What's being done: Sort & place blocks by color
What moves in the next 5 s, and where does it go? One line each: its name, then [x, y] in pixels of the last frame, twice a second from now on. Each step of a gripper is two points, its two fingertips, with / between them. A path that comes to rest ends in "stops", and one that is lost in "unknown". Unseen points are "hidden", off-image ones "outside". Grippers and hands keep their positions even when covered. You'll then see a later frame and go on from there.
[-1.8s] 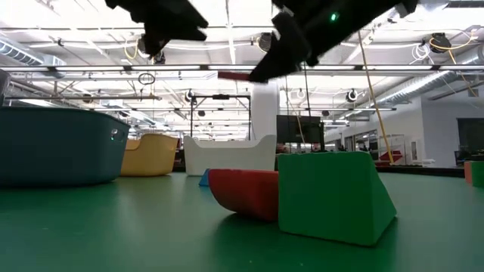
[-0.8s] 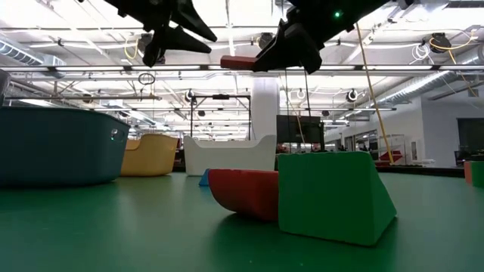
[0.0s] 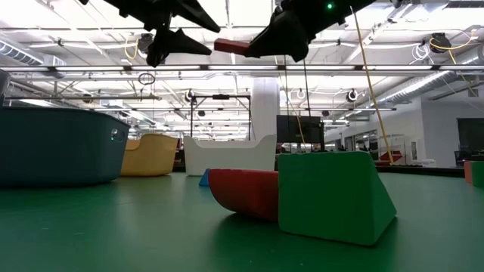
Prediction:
red flat rectangular block: [234, 48] [222, 23] [223, 23] [213, 27] [145, 37] [78, 47] [39, 88] hidden hidden hidden hidden
robot's left gripper: [211, 52]/[218, 32] [219, 34]/[226, 1] [221, 23]/[223, 16] [222, 24]/[223, 18] [188, 58]/[190, 52] [76, 50]/[79, 43] [40, 88]/[43, 84] [31, 113]/[43, 106] [78, 76]/[94, 50] outside outside
robot's right gripper: [247, 54]/[249, 51] [235, 31]/[237, 29] [235, 31]/[238, 29] [229, 18]/[240, 26] [247, 21]/[259, 39] [276, 55]/[293, 90] [319, 59]/[338, 114] outside/[378, 59] [421, 88]/[446, 116] [448, 131]/[462, 135] [465, 138]/[470, 137]

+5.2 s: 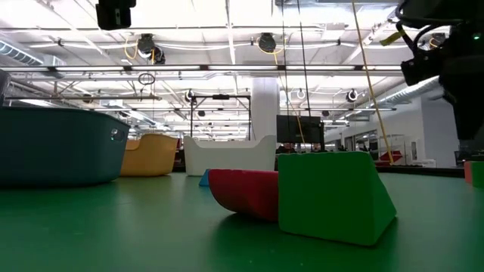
red cube: [476, 173] [476, 173] [476, 173] [449, 149] [382, 90] [315, 30] [283, 8] [252, 14] [244, 17] stops
robot's left gripper: outside outside outside outside outside [183, 13]/outside [209, 6]/outside [228, 36]/[228, 10] [228, 40]/[229, 17] [236, 33]/[235, 9] [238, 25]/outside
robot's right gripper: [467, 139]/[464, 137] [466, 153]/[452, 147] [476, 165]/[463, 161] [482, 183]/[480, 178] [412, 164]/[416, 168] [306, 22]/[307, 34] outside/[280, 5] [239, 4]/[245, 8] [237, 10]/[242, 15] [237, 15]/[242, 20] [236, 9]/[241, 14]

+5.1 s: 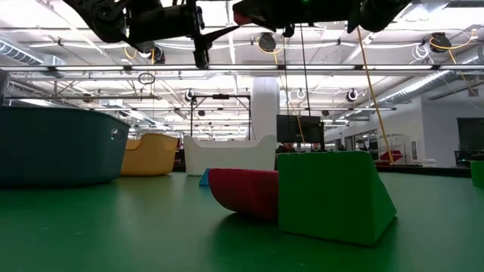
red cube: [243, 15] [239, 17] [237, 18] [237, 17] [233, 33] [220, 83] [213, 122] [217, 130] hidden hidden hidden
robot's left gripper: [238, 23]/outside [238, 26]/[235, 1] [238, 27]/[236, 4] [238, 23]/[236, 9] [235, 34]/[234, 20] [212, 101]/[218, 92] [216, 128]/[223, 121] [216, 131]/[226, 119] [245, 73]/[247, 48] [245, 44]/[242, 20] [236, 57]/[234, 34]
robot's right gripper: [235, 8]/[240, 13] [231, 13]/[235, 17] [229, 10]/[234, 14] [228, 9]/[235, 16] [235, 23]/[243, 36] [266, 68]/[277, 82] [274, 72]/[287, 91] [291, 95]/[308, 116] [304, 94]/[319, 107] [325, 121]/[342, 127] [375, 129]/[400, 138]

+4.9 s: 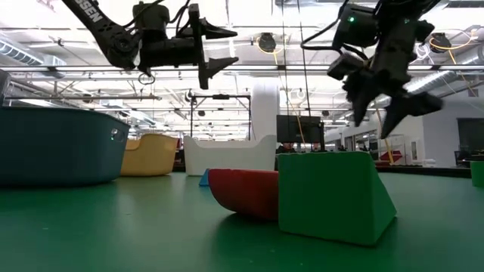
small green block: [482, 174] [482, 174] [469, 172] hidden hidden hidden hidden hidden [315, 75] [306, 58] [295, 37]
robot's left gripper: [237, 55]/[236, 33] [235, 56]/[233, 33] [240, 49]/[236, 24] [241, 48]/[236, 23] [241, 47]/[236, 21] [244, 42]/[238, 14] [247, 36]/[239, 6] [246, 32]/[237, 1] [243, 30]/outside [255, 27]/outside [257, 41]/[254, 7]
robot's right gripper: [357, 127]/[380, 137] [450, 139]/[482, 138] [453, 169]/outside [473, 185]/outside [472, 180]/outside outside outside [479, 160]/outside [319, 72]/[323, 86] [287, 28]/[289, 37] [285, 10]/[285, 19]

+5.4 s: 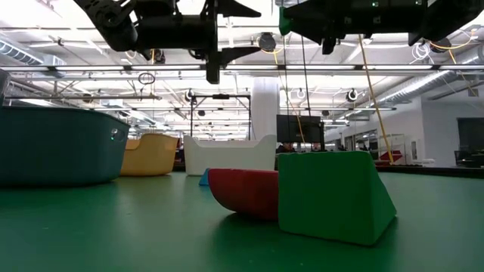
small green block: [286, 20] [272, 26] [258, 31] [253, 32] [252, 32] hidden hidden hidden hidden hidden hidden
robot's left gripper: [259, 46]/[259, 14] [259, 48]/[260, 17] [260, 45]/[261, 13] [260, 40]/[261, 21] [260, 39]/[260, 19] [259, 27]/[258, 5] outside outside outside outside outside
robot's right gripper: [284, 14]/[284, 23] [265, 22]/[266, 31] [250, 28]/[252, 35] [250, 26]/[251, 34] [256, 15]/[256, 33] [296, 23]/[296, 46] [300, 17]/[302, 45] outside/[320, 18] outside/[362, 20] [383, 2]/[389, 45] [389, 30]/[394, 68]

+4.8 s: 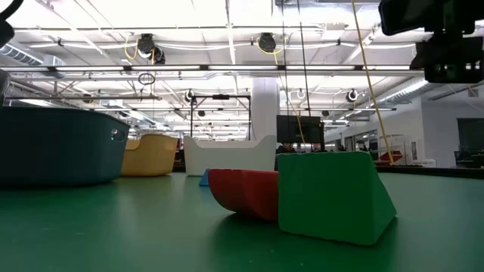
robot's right gripper: [408, 23]/[415, 64] outside/[359, 34] outside outside outside outside outside outside outside outside outside

